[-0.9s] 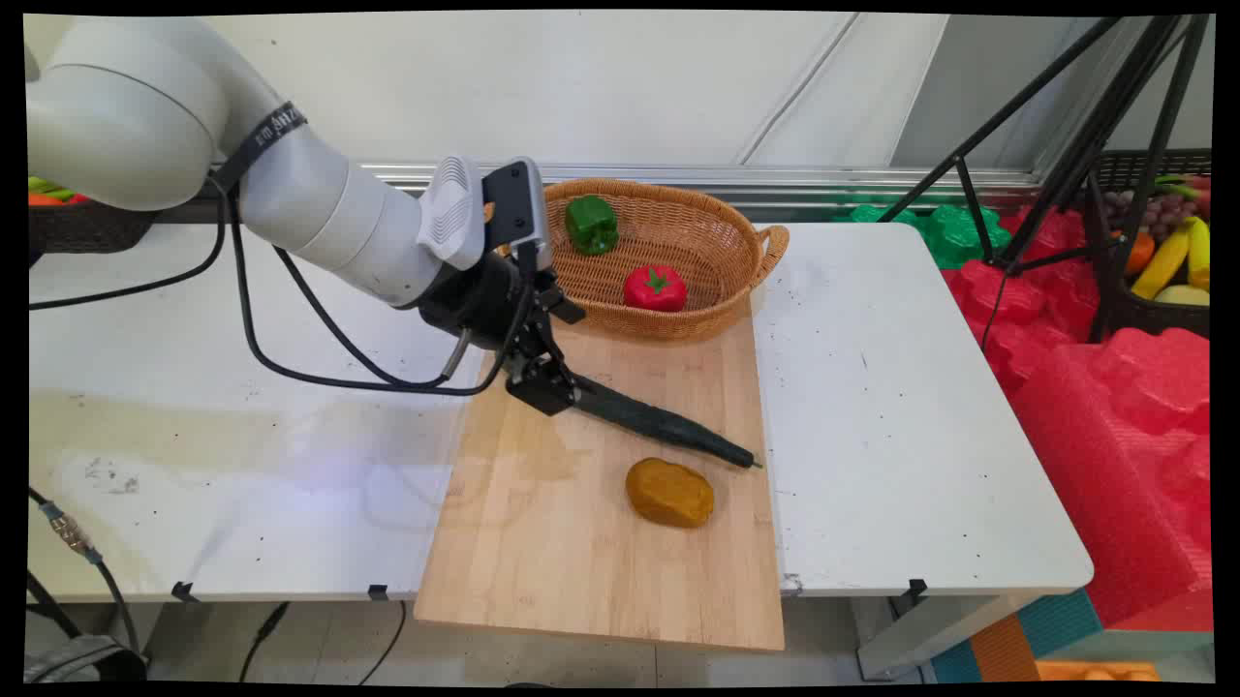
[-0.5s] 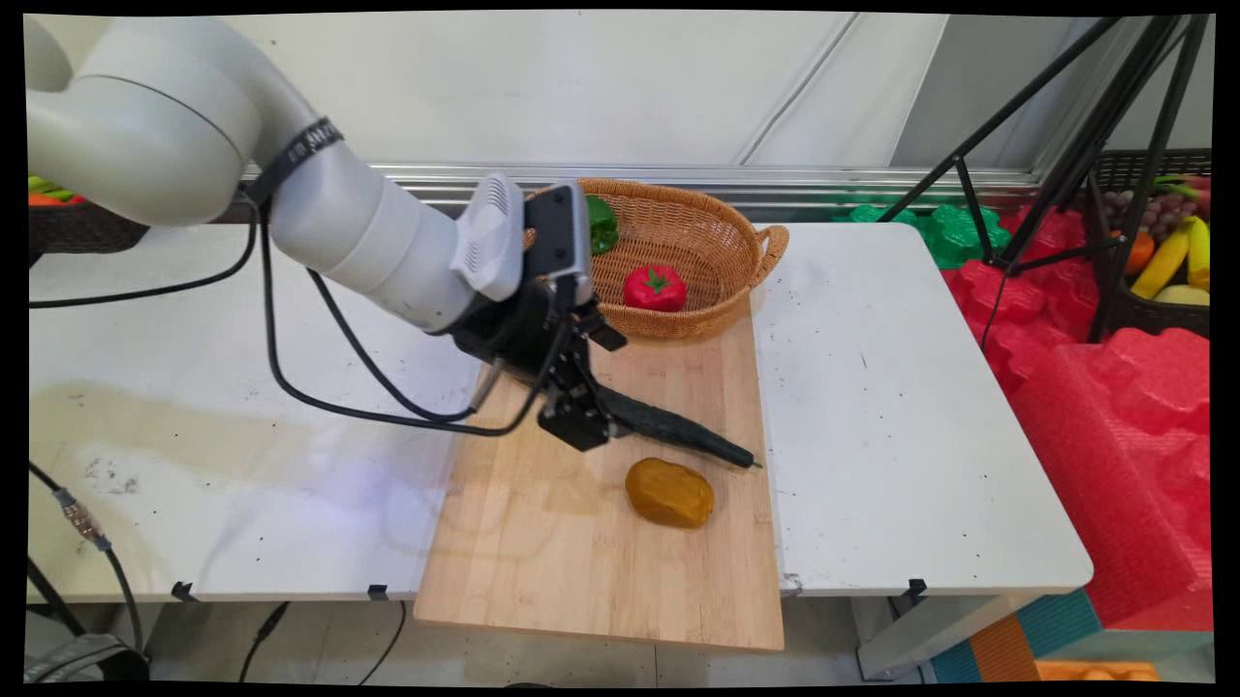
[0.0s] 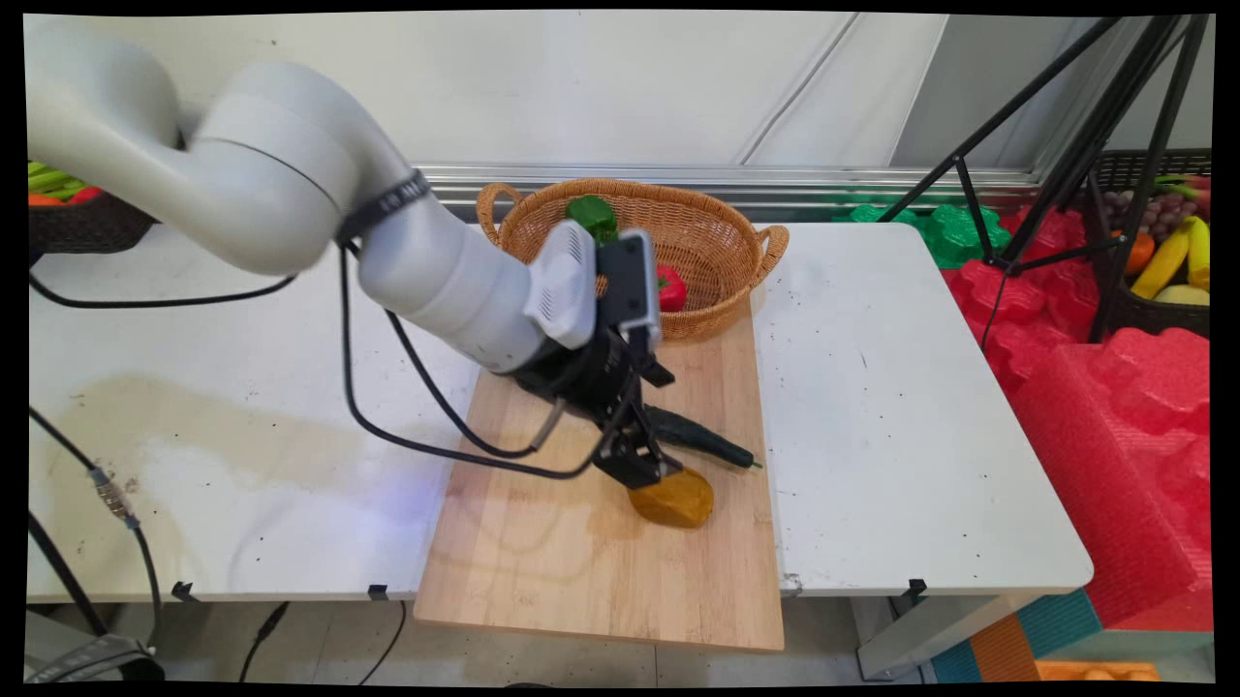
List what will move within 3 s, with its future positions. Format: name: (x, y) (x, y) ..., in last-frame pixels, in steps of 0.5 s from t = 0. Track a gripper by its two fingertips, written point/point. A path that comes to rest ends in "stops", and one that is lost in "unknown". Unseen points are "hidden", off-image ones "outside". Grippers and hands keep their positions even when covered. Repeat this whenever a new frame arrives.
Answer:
brown potato: (670, 492) (670, 492) (670, 492) (669, 485) (650, 389) (631, 293) (614, 209)
robot gripper: (672, 472)/(670, 379) (674, 492)/(676, 407) (676, 511)/(681, 435) (677, 522)/(684, 455) (664, 419)/(661, 359) (651, 316)/(637, 264) (639, 227)/(616, 182)

